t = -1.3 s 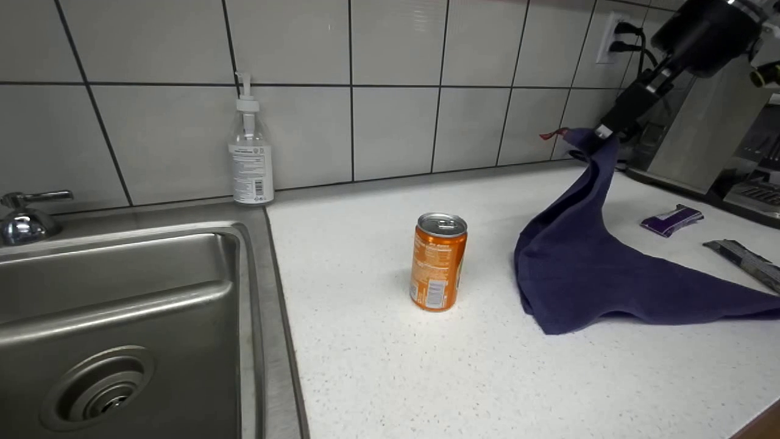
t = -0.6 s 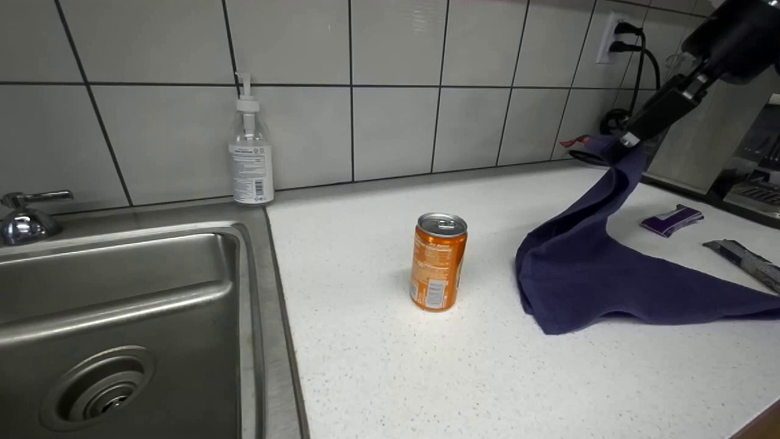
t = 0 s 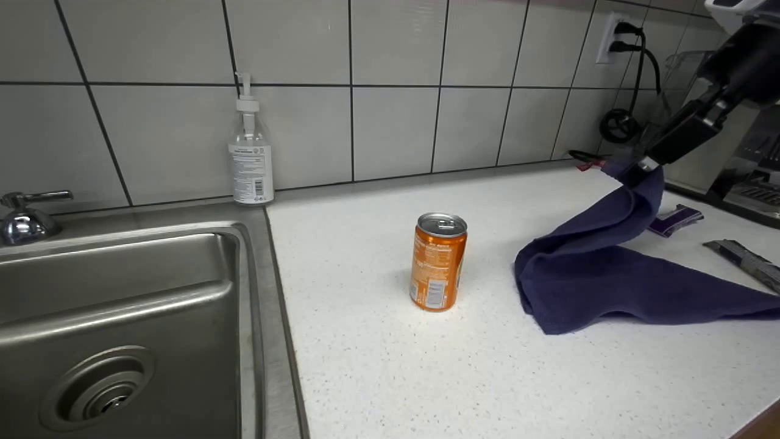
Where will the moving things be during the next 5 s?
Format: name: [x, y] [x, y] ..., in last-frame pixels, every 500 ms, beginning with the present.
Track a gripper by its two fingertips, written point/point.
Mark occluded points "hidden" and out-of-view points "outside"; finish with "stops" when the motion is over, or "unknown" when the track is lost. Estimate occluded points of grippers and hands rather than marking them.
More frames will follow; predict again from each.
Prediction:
dark purple towel: [623, 267] [627, 268] [634, 270] [639, 276] [645, 283] [650, 286] [654, 286] [661, 290] stops
gripper: [626, 183]/[626, 183] [639, 198]/[639, 199] [659, 211]/[660, 212] [678, 228]/[678, 229] [696, 253]/[697, 254] [705, 260]/[706, 261] [710, 261]/[711, 262] [725, 275]/[726, 276] [726, 268]/[739, 282] [726, 250]/[755, 276] [726, 247]/[754, 272]

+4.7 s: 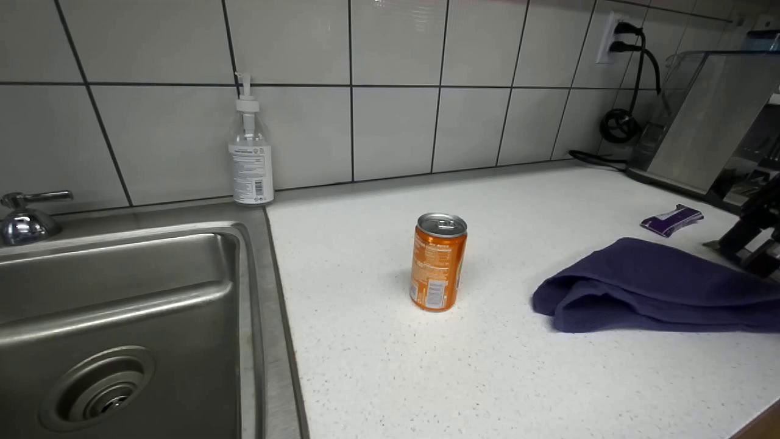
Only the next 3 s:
gripper: [726, 249]/[754, 274] [725, 246]/[754, 271] [723, 244]/[750, 269] [718, 233]/[744, 258] [706, 222]/[725, 246] [691, 218]/[709, 244] [694, 226]/[718, 253]

